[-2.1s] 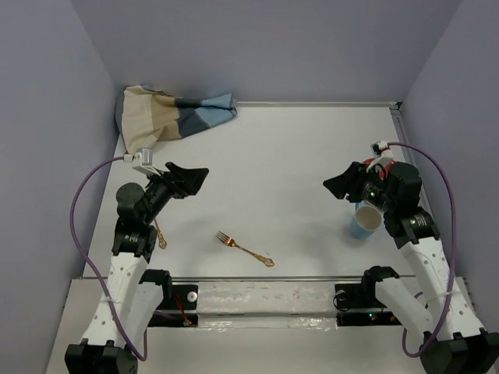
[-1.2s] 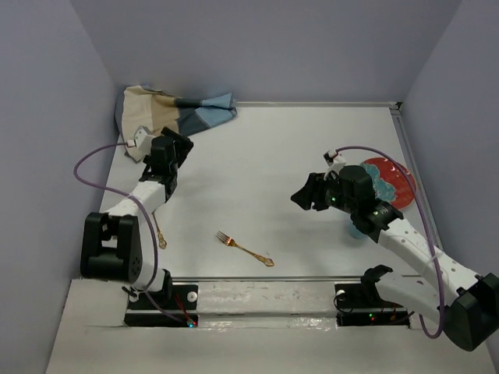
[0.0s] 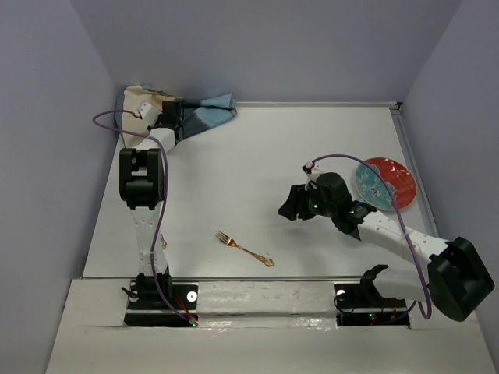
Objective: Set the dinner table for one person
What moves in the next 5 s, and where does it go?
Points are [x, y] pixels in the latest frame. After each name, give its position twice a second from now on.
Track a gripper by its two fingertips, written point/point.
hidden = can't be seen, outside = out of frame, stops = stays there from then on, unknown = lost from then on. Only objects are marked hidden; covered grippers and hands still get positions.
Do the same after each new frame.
striped cloth placemat: [170, 118] [183, 122] [216, 143] [216, 145] [214, 150] [214, 152] [216, 152] [219, 153] [220, 154] [221, 154] [227, 153]
robot's left gripper: [167, 134]/[171, 128] [201, 137]/[201, 137] [240, 177]/[241, 177] [218, 176]/[231, 171] [195, 210]/[206, 201] [182, 209]/[192, 199] [183, 211]/[191, 202] [185, 208]/[191, 201] [181, 207]/[184, 203] [181, 203]/[184, 198] [185, 197]/[185, 197]
robot's right gripper: [277, 212]/[286, 210] [280, 188]/[291, 187] [289, 153]/[301, 153] [268, 134]/[281, 134] [260, 133]/[272, 133] [266, 135]/[268, 135] [279, 134]/[279, 134] [302, 154]/[302, 154] [303, 153]/[303, 153] stops

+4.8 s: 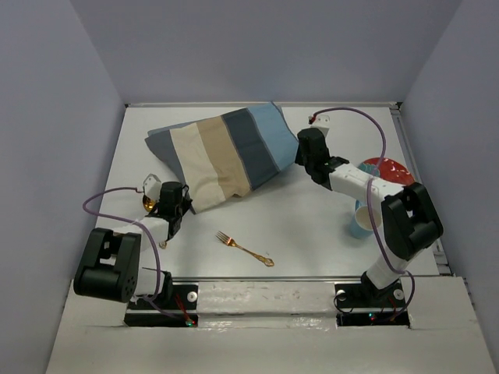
striped cloth placemat: [221, 154] [234, 151] [246, 154] [253, 149] [251, 93] [251, 116] [254, 150] [256, 163] [256, 168] [256, 172] [256, 173]
robot's left gripper: [184, 199]/[184, 198] [182, 178]/[182, 178] [160, 129]/[160, 129] [156, 98]/[156, 98] [146, 40]/[146, 40] [163, 114]/[163, 114] [178, 183]/[178, 183] [176, 197]/[176, 197] [173, 201]/[173, 201] [168, 204]/[176, 193] [169, 178]/[186, 171]
robot's right gripper: [304, 151]/[304, 151] [307, 146]/[307, 146] [338, 126]/[338, 126] [351, 100]/[351, 100] [357, 39]/[357, 39] [343, 110]/[343, 110] [327, 177]/[327, 177] [330, 194]/[330, 194] [333, 203]/[333, 203] [328, 199]/[337, 203] [341, 180]/[351, 183]

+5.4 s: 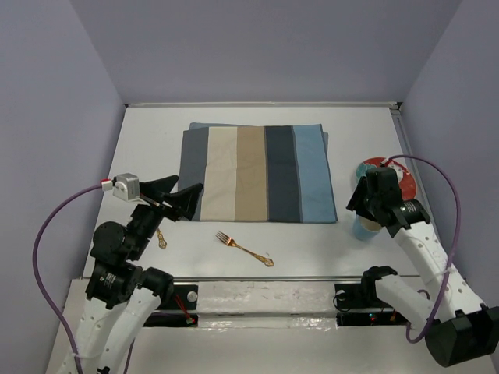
light blue mug: [368, 223] [368, 224] [362, 191] [320, 138] [310, 130] stops
robot's left gripper: [178, 175]/[201, 182] [179, 184]/[203, 194] [178, 185]/[202, 195] [184, 184]/[208, 192] [186, 183]/[211, 191] [186, 183]/[211, 190] [186, 183]/[211, 190] [186, 183]/[211, 190] [186, 183]/[211, 190] [188, 185]/[212, 195] [187, 187]/[211, 197]
robot's right gripper: [351, 203]/[364, 209] [356, 213]/[363, 217] [359, 194]/[359, 194] [306, 118]/[306, 118] [302, 128]/[302, 128] [301, 126]/[301, 126] [300, 127]/[300, 127] [295, 128]/[304, 126] [301, 120]/[311, 120] [381, 164]/[388, 171] [416, 202]/[420, 214]

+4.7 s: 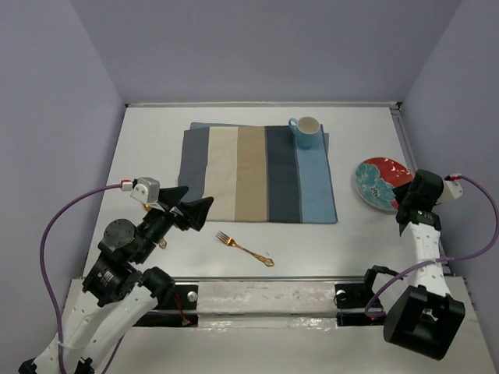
red and teal plate: [385, 184] [385, 184] [385, 184] [385, 184] [382, 181] [376, 169] [342, 146] [264, 156] [246, 163] [243, 162] [243, 166]
robot's left gripper: [189, 186]/[212, 196] [187, 187]/[211, 197] [188, 187]/[212, 197] [189, 186]/[213, 195] [189, 185]/[213, 193] [188, 184]/[213, 192] [186, 183]/[211, 189] [182, 180]/[207, 185] stops
robot's right gripper: [403, 188]/[408, 197] [422, 210]/[425, 225] [396, 207]/[398, 222] [390, 199]/[391, 208] [390, 199]/[390, 199] [390, 188]/[390, 188] [370, 157]/[370, 157] [271, 171]/[271, 171] [266, 169]/[266, 169] [261, 169]/[261, 169] [256, 167]/[264, 174]

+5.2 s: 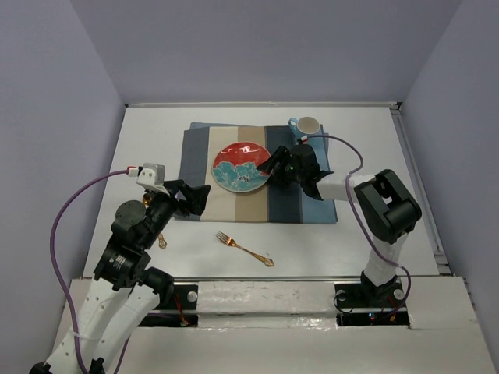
gold fork: [245, 249] [245, 249] [245, 249] [244, 249] [230, 238] [207, 188] [202, 173] stops
robot's left gripper: [184, 180]/[209, 185] [184, 180]/[209, 184] [167, 178]/[193, 177] [162, 177]/[189, 175] [163, 177]/[190, 175] [155, 178]/[182, 175] [160, 179]/[186, 177] [160, 179]/[186, 177] [159, 179]/[186, 176] [148, 182]/[175, 175] [134, 178]/[162, 170]
robot's right gripper: [258, 167]/[269, 175] [266, 187]/[277, 187] [242, 240]/[250, 231] [241, 255]/[246, 249] [236, 244]/[236, 244] [204, 177]/[204, 177] [198, 166]/[198, 166] [201, 172]/[201, 172] [195, 172]/[203, 173] [175, 179]/[186, 176] [150, 221]/[161, 210]

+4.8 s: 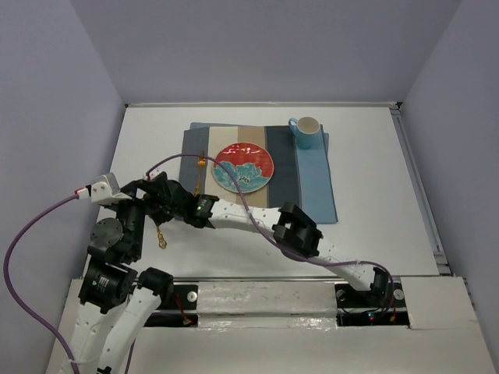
gold spoon: [155, 221] [155, 221] [155, 221] hidden [160, 223] [170, 222] [210, 195] [278, 171] [281, 184] stops
robot's right gripper: [151, 212]/[161, 203] [152, 224]/[161, 214] [156, 223]/[159, 220] [168, 225]/[171, 221] [160, 221]/[160, 221] [171, 223]/[171, 223] [205, 190]/[205, 190] [285, 163]/[285, 163] [291, 170]/[291, 170] [282, 174]/[285, 174] [280, 183]/[281, 183]

